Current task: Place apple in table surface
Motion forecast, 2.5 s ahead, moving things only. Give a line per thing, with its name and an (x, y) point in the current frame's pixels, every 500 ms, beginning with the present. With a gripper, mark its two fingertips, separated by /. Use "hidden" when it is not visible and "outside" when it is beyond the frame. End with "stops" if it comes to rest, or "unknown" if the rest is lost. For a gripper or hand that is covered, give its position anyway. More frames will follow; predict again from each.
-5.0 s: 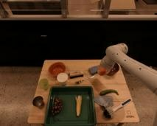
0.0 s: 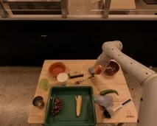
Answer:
red apple: (98, 69) (98, 74) (99, 77) (101, 78) (101, 79) (101, 80)
robot's right gripper: (98, 70)/(97, 69) (97, 74)/(96, 73) (99, 77)/(97, 76) (105, 81)/(94, 76) (108, 81)/(93, 76) (108, 80)/(93, 74)

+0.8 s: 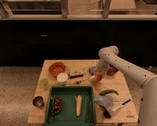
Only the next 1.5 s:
red apple: (98, 76) (101, 78) (101, 79) (101, 80)
robot's right gripper: (98, 76)/(97, 76) (103, 80)/(96, 77) (107, 81)/(93, 76) (108, 80)/(93, 75)

